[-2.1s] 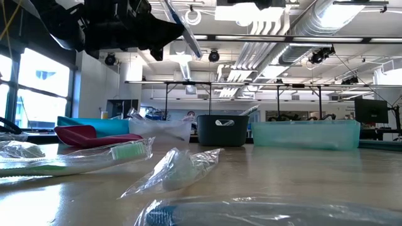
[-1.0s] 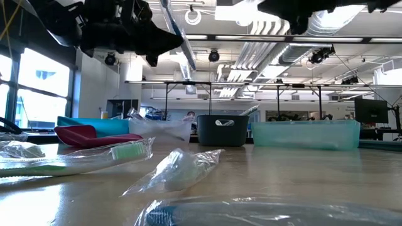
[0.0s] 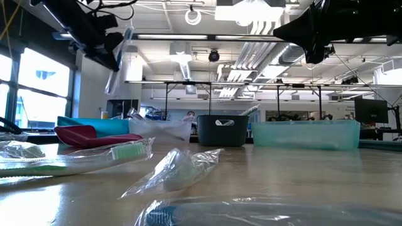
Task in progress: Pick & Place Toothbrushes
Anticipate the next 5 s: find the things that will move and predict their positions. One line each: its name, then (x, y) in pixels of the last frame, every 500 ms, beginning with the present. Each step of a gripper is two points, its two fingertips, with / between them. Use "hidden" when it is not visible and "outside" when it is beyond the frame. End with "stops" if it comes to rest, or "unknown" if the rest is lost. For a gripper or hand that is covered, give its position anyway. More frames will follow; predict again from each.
wrapped blue toothbrush: (120, 60) (112, 76) (105, 90) (100, 104) (99, 112) (100, 116) (104, 119) stops
robot's left gripper: (117, 69)/(118, 69) (106, 78)/(107, 78) (100, 95)/(101, 96) (93, 111)/(94, 112) (85, 120)/(86, 121) (85, 119)/(91, 121) (97, 114)/(107, 117) (113, 102)/(118, 103) (129, 79)/(131, 78) (145, 57)/(145, 54) (148, 43)/(148, 40)
robot's right gripper: (273, 33)/(273, 33) (273, 33)/(273, 33) (273, 33)/(273, 34) (271, 35)/(271, 36) (271, 35)/(271, 36) (271, 36)/(271, 36) (271, 36)/(271, 36) (271, 36)/(271, 36) (271, 41)/(271, 41) stops

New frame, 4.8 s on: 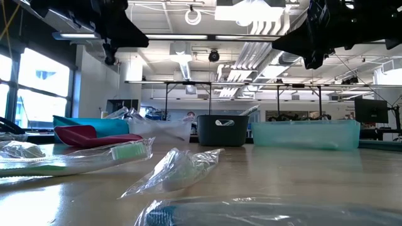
robot's left gripper: (148, 45)/(149, 42) (150, 39)/(150, 35) (156, 34)/(155, 29) (148, 7)/(146, 1) outside outside outside (94, 20)/(92, 12) (69, 60)/(68, 52) (68, 130)/(73, 119) (67, 140)/(71, 128)

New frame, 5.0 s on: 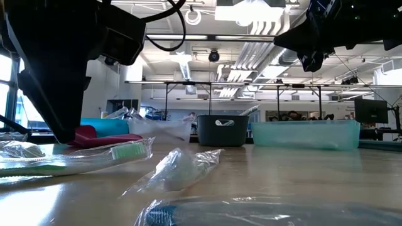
wrapped green toothbrush: (69, 162) (69, 162) (67, 162) (68, 163) (73, 153) (92, 96) (114, 98) (121, 111) (138, 104) (157, 96) (180, 73)
robot's left gripper: (67, 140)/(71, 128) (54, 181)/(55, 177) (52, 184)/(52, 181) (58, 181)/(58, 181) (77, 148)/(77, 148) (127, 99)/(127, 99) (147, 96)/(147, 96) (149, 108)/(149, 108) (157, 99)/(157, 99) (175, 81)/(175, 81) (189, 51)/(189, 51)
robot's right gripper: (273, 41)/(273, 41) (273, 42)/(273, 42) (273, 41)/(273, 42) (273, 41)/(273, 42) (273, 42)/(273, 42) (273, 41)/(273, 42) (274, 44)/(274, 44) (274, 45)/(274, 45) (274, 48)/(274, 48) (272, 50)/(272, 51) (268, 47)/(268, 47)

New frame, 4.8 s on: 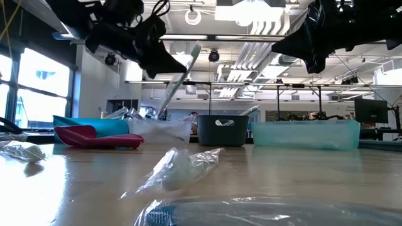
wrapped green toothbrush: (178, 82) (184, 59) (187, 46) (187, 47) (187, 47) (187, 47) (187, 48) (187, 48) (186, 48) stops
robot's left gripper: (186, 70)/(186, 70) (189, 45)/(189, 45) (191, 34)/(191, 34) (191, 35)/(191, 35) (191, 36)/(191, 36) (191, 36)/(191, 36) (191, 36)/(191, 36) (191, 36)/(191, 36) (191, 35)/(191, 35) (191, 38)/(191, 38) (190, 41)/(190, 41)
robot's right gripper: (271, 48)/(271, 48) (256, 47)/(256, 47) (242, 59)/(242, 59) (219, 63)/(219, 63) (216, 57)/(219, 65) (212, 47)/(215, 57) (200, 48)/(204, 56) (199, 48)/(205, 58) (190, 47)/(196, 57) (168, 55)/(175, 65) (169, 59)/(175, 66)

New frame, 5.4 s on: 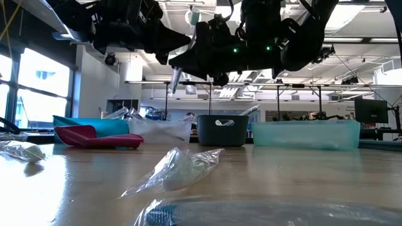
wrapped green toothbrush: (185, 51) (186, 52) (186, 53) (186, 53) (186, 53) (186, 53) (191, 55) (209, 67) (223, 80) (226, 95) (229, 111)
robot's left gripper: (190, 41)/(190, 41) (190, 44)/(190, 44) (190, 45)/(190, 45) (190, 49)/(189, 46) (191, 51)/(189, 45) (189, 55)/(187, 50) (162, 46)/(160, 41) (139, 42)/(136, 37) (137, 38)/(134, 32) stops
robot's right gripper: (171, 61)/(173, 64) (172, 63)/(173, 64) (172, 64)/(173, 64) (172, 64)/(172, 64) (172, 63)/(172, 64) (172, 63)/(173, 64) (177, 65)/(177, 65) (203, 69)/(204, 69) (216, 88)/(216, 88) (213, 101)/(214, 102) (211, 105)/(215, 107)

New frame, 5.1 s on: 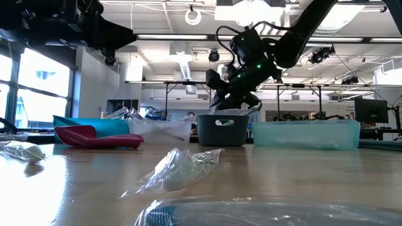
wrapped green toothbrush: (178, 171) (178, 171) (178, 171) (178, 171) (178, 171) (178, 171) (178, 171) (178, 171) (178, 171) (175, 170) (160, 169)
robot's left gripper: (137, 38)/(134, 33) (137, 39)/(133, 34) (137, 40)/(133, 35) (137, 40)/(133, 35) (136, 43)/(133, 37) (136, 43)/(133, 37) (136, 42)/(133, 37) (136, 43)/(133, 37) (136, 45)/(132, 40) stops
robot's right gripper: (212, 105)/(216, 107) (220, 96)/(225, 98) (209, 73)/(214, 77) (195, 61)/(197, 66) (188, 45)/(188, 51) (176, 6)/(176, 9) (161, 27)/(159, 29) (187, 38)/(179, 43) (194, 89)/(182, 91) (218, 153)/(198, 153) (211, 163)/(196, 161)

